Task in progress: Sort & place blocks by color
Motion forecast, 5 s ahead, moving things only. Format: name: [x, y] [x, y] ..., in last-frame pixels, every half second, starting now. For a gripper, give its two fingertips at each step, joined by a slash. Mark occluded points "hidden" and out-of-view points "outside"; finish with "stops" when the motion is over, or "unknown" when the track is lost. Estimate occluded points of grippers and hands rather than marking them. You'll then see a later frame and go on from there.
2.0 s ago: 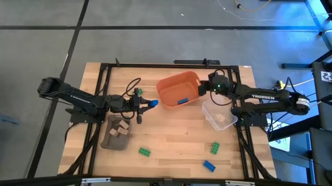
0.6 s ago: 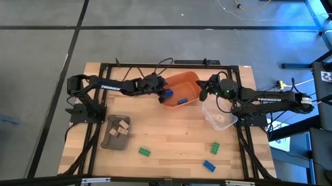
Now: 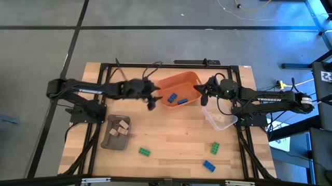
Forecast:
robot's left gripper: [161, 89]/[163, 97] [149, 97]/[150, 106] [149, 98]/[149, 107] [149, 100]/[149, 108] [148, 97]/[150, 106] [148, 97]/[150, 106] [148, 97]/[150, 106] [149, 98]/[149, 107] [149, 98]/[149, 107] [148, 96]/[150, 105] [138, 81]/[142, 87]
robot's right gripper: [194, 87]/[194, 87] [191, 97]/[191, 97] [191, 101]/[191, 101] [193, 101]/[193, 101] [197, 103]/[197, 103] [197, 103]/[197, 103] [197, 103]/[197, 102] [197, 103]/[197, 102] [197, 103]/[197, 102] [197, 102]/[197, 96] [196, 105]/[196, 95]

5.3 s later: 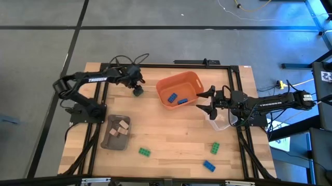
green toy brick: [137, 92] [137, 92] [137, 92] hidden [148, 95] [149, 101] [150, 102] [155, 105] [162, 106] [168, 109] [172, 108]
robot's left gripper: [137, 85]/[141, 90] [137, 90]/[141, 96] [136, 94]/[138, 97] [138, 89]/[139, 91] [150, 96]/[150, 98] [151, 103]/[151, 105] [151, 103]/[151, 106] [160, 107]/[160, 109] [169, 108]/[169, 111] [169, 110]/[169, 113] [169, 110]/[169, 115]
robot's right gripper: [196, 105]/[196, 95] [196, 105]/[196, 95] [196, 105]/[196, 95] [196, 105]/[196, 95] [196, 105]/[196, 95] [196, 105]/[196, 95] [196, 105]/[196, 95] [190, 107]/[190, 97] [172, 116]/[172, 105] [167, 115]/[167, 105] [167, 112]/[167, 109]

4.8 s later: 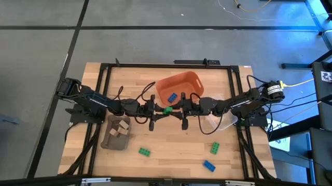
green toy brick: [168, 110] [178, 105] [199, 98] [201, 95] hidden hidden hidden hidden hidden hidden hidden
robot's left gripper: [169, 111]/[169, 113] [162, 104]/[163, 112] [146, 99]/[147, 106] stops
robot's right gripper: [166, 112]/[166, 109] [176, 107]/[176, 104] [198, 98]/[199, 96] [202, 96]/[204, 93] [212, 109]/[215, 108] [211, 112]/[216, 108] [202, 103]/[209, 97] [188, 117]/[189, 107] [188, 123]/[188, 112] [189, 123]/[188, 112] [196, 146]/[193, 136]

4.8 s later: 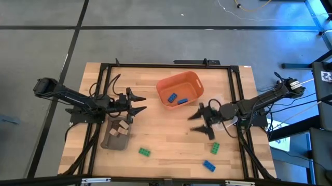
blue toy brick: [209, 166] [209, 166] hidden hidden hidden hidden hidden [188, 136] [178, 120] [173, 112] [175, 97]
robot's right gripper: [190, 129]/[188, 119] [206, 160]/[208, 150] [206, 172]/[212, 163] [207, 170]/[213, 161] [207, 170]/[213, 162] [210, 168]/[212, 163] [195, 159]/[196, 154] [190, 141]/[191, 136] [173, 115]/[173, 110] [171, 116]/[171, 111] [174, 100]/[176, 96]

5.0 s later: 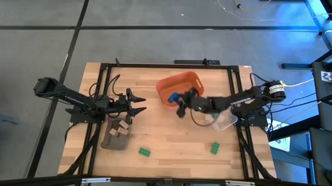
blue toy brick: [175, 97] [175, 95] [174, 94] [176, 93] [174, 96] [173, 90] stops
robot's right gripper: [174, 100]/[176, 96] [175, 95]/[178, 92] [175, 96]/[178, 92] [177, 97]/[183, 88] [170, 98]/[177, 91] [169, 102]/[175, 93] [184, 112]/[189, 101] [186, 119]/[186, 107] [186, 119]/[186, 107] [194, 142]/[189, 130] [212, 153]/[211, 140]

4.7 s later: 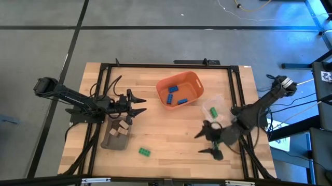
green toy brick: [215, 148] hidden hidden [215, 148] hidden [189, 137] [182, 120] [180, 115] [180, 113] [199, 104] [208, 105]
robot's right gripper: [198, 151]/[194, 138] [217, 156]/[213, 143] [220, 154]/[212, 144] [220, 151]/[214, 144] [214, 146]/[212, 142] [183, 139]/[183, 134] [178, 120]/[178, 115] [177, 119]/[178, 114] [177, 118]/[178, 113] [195, 104]/[198, 100] [212, 115]/[215, 112]

